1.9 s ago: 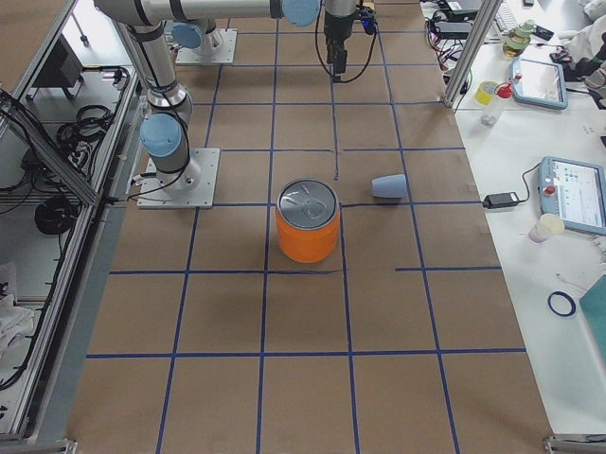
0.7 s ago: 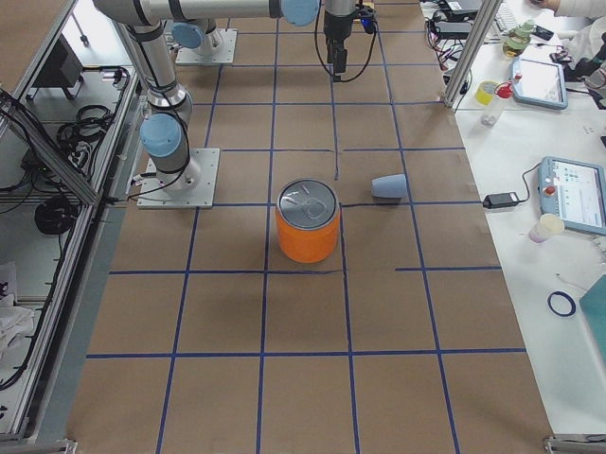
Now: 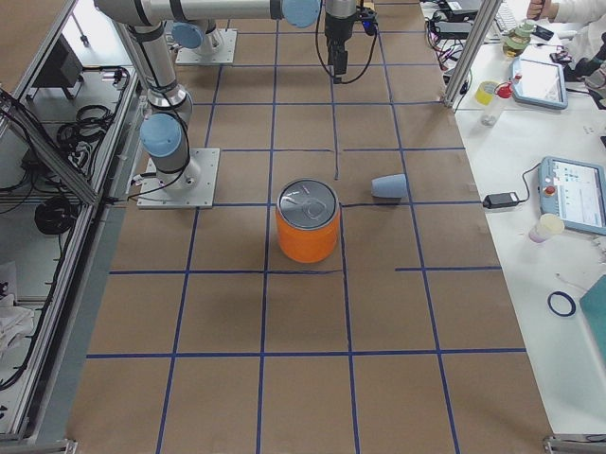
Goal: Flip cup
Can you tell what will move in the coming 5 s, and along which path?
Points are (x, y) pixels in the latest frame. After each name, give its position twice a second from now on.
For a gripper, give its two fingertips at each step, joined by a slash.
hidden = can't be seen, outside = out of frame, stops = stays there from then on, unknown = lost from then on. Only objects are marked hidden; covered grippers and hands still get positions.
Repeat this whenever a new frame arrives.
light blue cup: (389, 186) (389, 186) (389, 186) (389, 186) (389, 186) (389, 186) (391, 179) (394, 170) (397, 161) (384, 131) (366, 95)
robot's right gripper: (332, 67)/(337, 84) (342, 68)/(347, 85) (361, 90)/(365, 108) (380, 133)/(383, 151) (387, 154)/(391, 172) (386, 173)/(388, 192) (383, 179)/(385, 198) (385, 186)/(388, 202) (390, 170)/(397, 184) (381, 120)/(394, 129) (358, 92)/(375, 95)

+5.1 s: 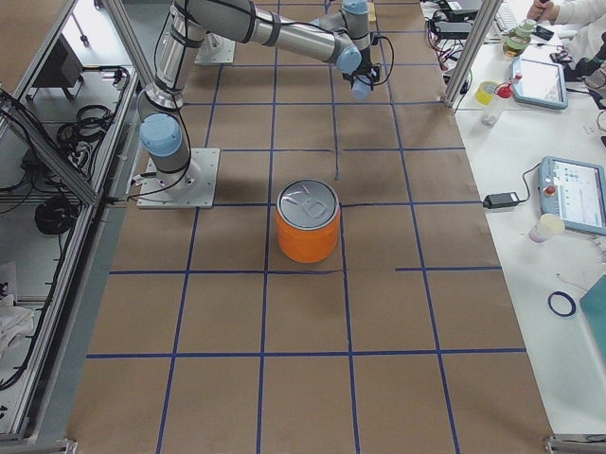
light blue cup: (362, 87) (355, 85) (349, 83) (347, 83) (344, 82) stops
robot's left gripper: outside/(333, 3) outside/(333, 3) outside/(333, 3) outside/(333, 3) outside/(333, 3) outside/(332, 3) outside/(334, 1) (340, 2)/(340, 10) (343, 24)/(345, 27) (342, 42)/(345, 39) (343, 57)/(344, 49)
robot's right gripper: (354, 90)/(372, 91) (345, 86)/(362, 85) (341, 86)/(358, 83) (337, 87)/(354, 86) (336, 85)/(354, 83) (336, 84)/(357, 84) (355, 92)/(379, 94) (353, 98)/(374, 110) (345, 90)/(356, 107) (340, 82)/(345, 98) (339, 62)/(344, 78)

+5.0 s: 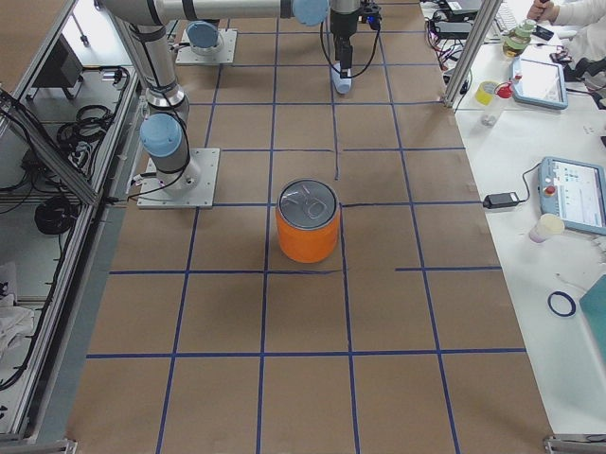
light blue cup: (341, 81) (342, 80) (343, 79) (344, 78) (352, 66) (361, 53) (370, 41) (370, 35) (369, 30) stops
robot's left gripper: (343, 56)/(344, 49) (345, 68)/(346, 57) (346, 73)/(348, 61) (347, 70)/(348, 68) (349, 66)/(349, 65) (364, 54)/(365, 53) (374, 38)/(374, 38) (369, 27)/(369, 28) (369, 32)/(369, 33) stops
robot's right gripper: (339, 62)/(343, 79) (343, 63)/(347, 80) (345, 68)/(348, 86) (333, 65)/(335, 83) (327, 61)/(329, 80) stops

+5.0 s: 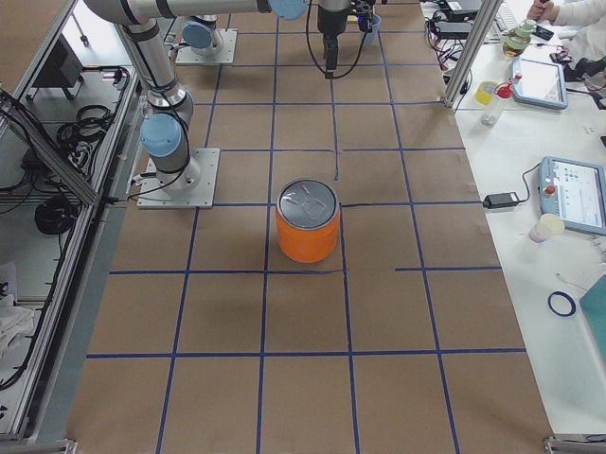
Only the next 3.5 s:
robot's left gripper: (370, 33)/(370, 34) (368, 34)/(368, 35) (367, 27)/(366, 35) outside/(359, 9) outside outside outside outside

